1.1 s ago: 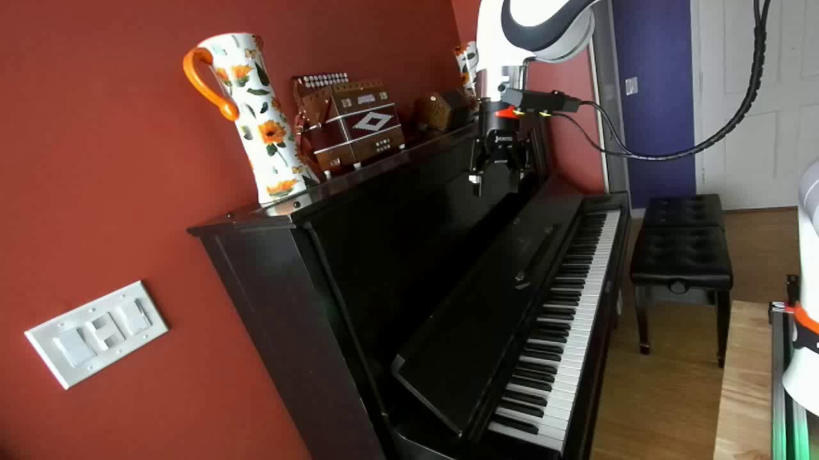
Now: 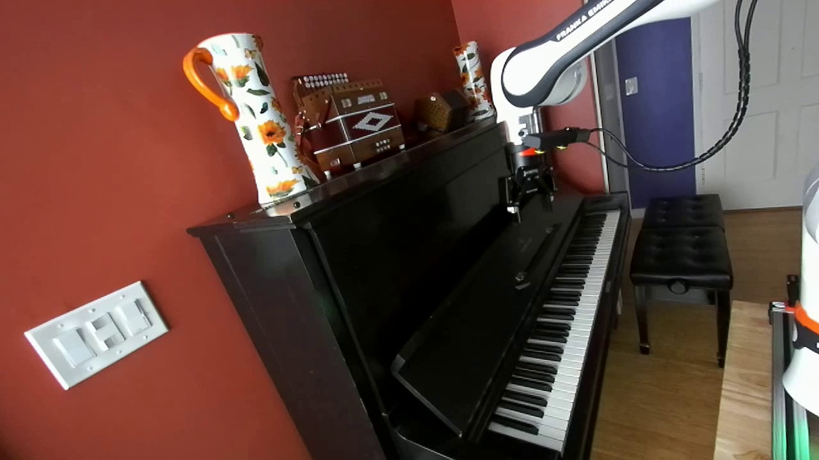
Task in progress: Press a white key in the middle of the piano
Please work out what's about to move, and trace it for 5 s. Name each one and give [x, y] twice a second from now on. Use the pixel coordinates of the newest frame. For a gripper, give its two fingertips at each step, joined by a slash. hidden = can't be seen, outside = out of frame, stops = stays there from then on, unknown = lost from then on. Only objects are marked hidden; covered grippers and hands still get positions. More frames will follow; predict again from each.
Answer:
gripper: [548, 214]/[520, 224] [590, 234]/[566, 246] [592, 235]/[568, 248] [591, 235]/[568, 247] [592, 247]/[579, 262] [588, 266]/[579, 281] [588, 268]/[580, 283] [593, 282]/[590, 289] [594, 290]/[594, 291] [593, 294]/[593, 295] [590, 296]/[590, 296]

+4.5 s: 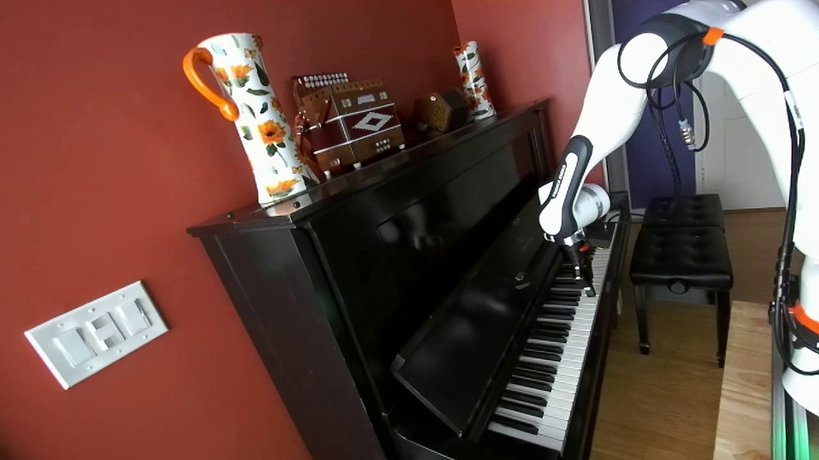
gripper: [594, 294]/[594, 295] [590, 296]/[590, 296] [590, 296]/[590, 296] [591, 298]/[591, 298] [592, 299]/[592, 299] [592, 299]/[592, 299] [590, 295]/[590, 295] [586, 288]/[586, 290] [586, 277]/[584, 287] [587, 263]/[584, 278] [586, 246]/[584, 261]

